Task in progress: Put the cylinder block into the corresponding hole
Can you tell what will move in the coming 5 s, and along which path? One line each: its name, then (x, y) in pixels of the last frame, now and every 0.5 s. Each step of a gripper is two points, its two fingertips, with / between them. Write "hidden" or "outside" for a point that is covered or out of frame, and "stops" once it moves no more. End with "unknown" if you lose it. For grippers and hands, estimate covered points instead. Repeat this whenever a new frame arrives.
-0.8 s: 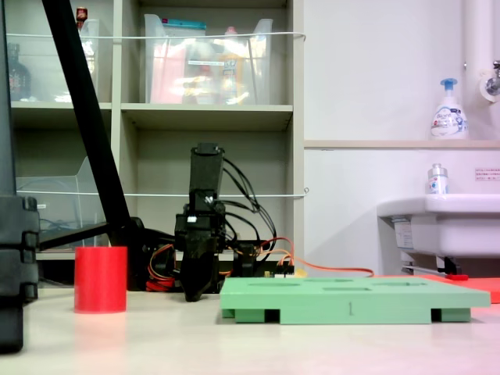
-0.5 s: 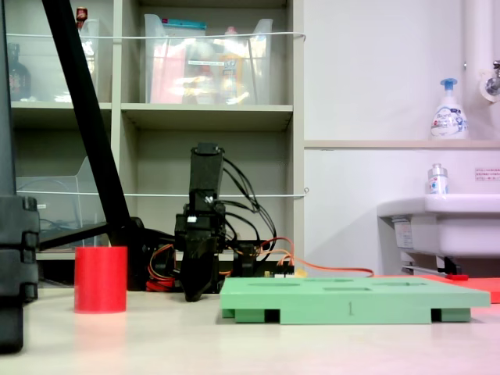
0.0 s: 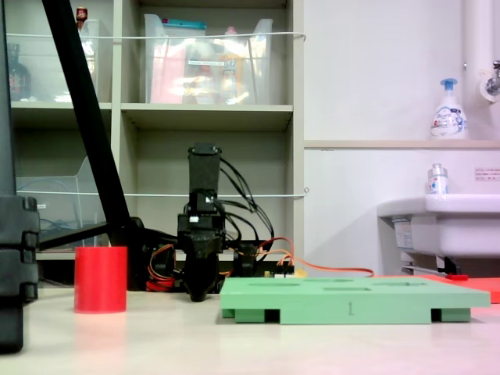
red cylinder block: (101, 280) (101, 280) (101, 280) (101, 280) (101, 280) (92, 279) (89, 281) (86, 283) (86, 282) (107, 252) (179, 215)
black robot gripper: (198, 301)/(197, 298) (192, 245)/(142, 208) (167, 246)/(109, 227) (142, 252)/(80, 247) (125, 271)/(67, 265) (121, 272)/(63, 266) (112, 262)/(52, 255) (104, 258)/(44, 253) (103, 265)/(49, 265) (126, 237)/(72, 236) (204, 200)/(149, 199)

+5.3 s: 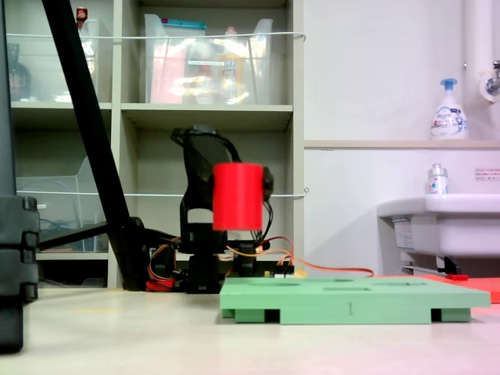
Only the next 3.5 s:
red cylinder block: (237, 197) (264, 239) (274, 253) (276, 264) (271, 278) stops
black robot gripper: (267, 182)/(212, 182) (296, 222)/(236, 219) (306, 238)/(247, 233) (304, 247)/(244, 243) (280, 246)/(228, 244) (222, 223)/(212, 217) (195, 301)/(194, 297) (194, 301)/(193, 298)

